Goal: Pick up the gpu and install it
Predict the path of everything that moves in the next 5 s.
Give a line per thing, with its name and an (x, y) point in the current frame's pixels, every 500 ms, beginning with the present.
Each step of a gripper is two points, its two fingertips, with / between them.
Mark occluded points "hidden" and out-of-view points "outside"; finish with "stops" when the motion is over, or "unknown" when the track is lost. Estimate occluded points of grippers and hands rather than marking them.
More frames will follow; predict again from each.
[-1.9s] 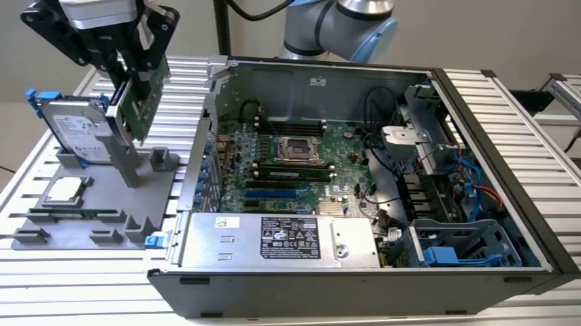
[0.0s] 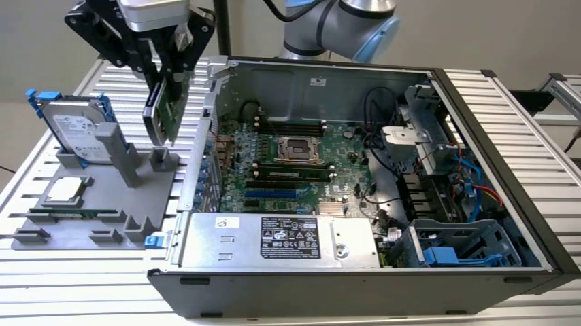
graphics card: (169, 98) (176, 97) (184, 97) (191, 97) (198, 97) (205, 97) (212, 97) (219, 97) (227, 97) (235, 97) (243, 97)
gripper: (170, 93)/(170, 93) (179, 94)/(179, 94) (188, 94)/(188, 94) (196, 94)/(196, 94) (203, 94)/(203, 94) (210, 94)/(210, 94) (218, 95)/(218, 95) (226, 95)/(226, 95) (233, 95)/(233, 95) (241, 95)/(241, 95) (248, 95)/(248, 95)

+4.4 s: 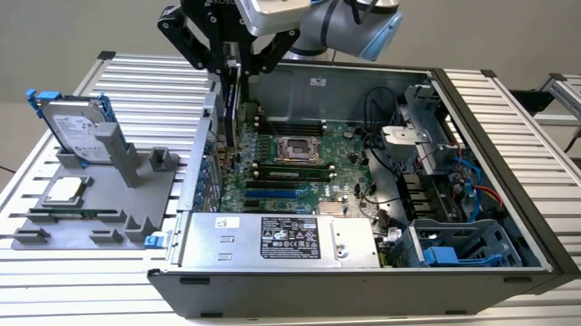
graphics card: (233, 97) (242, 97) (250, 97) (258, 97) (267, 97) (275, 97) (283, 97) (291, 97) (298, 97) (305, 97) (311, 97)
gripper: (240, 95)/(240, 95) (247, 95)/(247, 95) (254, 96)/(254, 96) (262, 96)/(262, 96) (270, 96)/(270, 96) (278, 96)/(278, 96) (284, 96)/(284, 96) (291, 97)/(291, 97) (299, 97)/(299, 97) (308, 97)/(308, 97) (312, 97)/(312, 97)

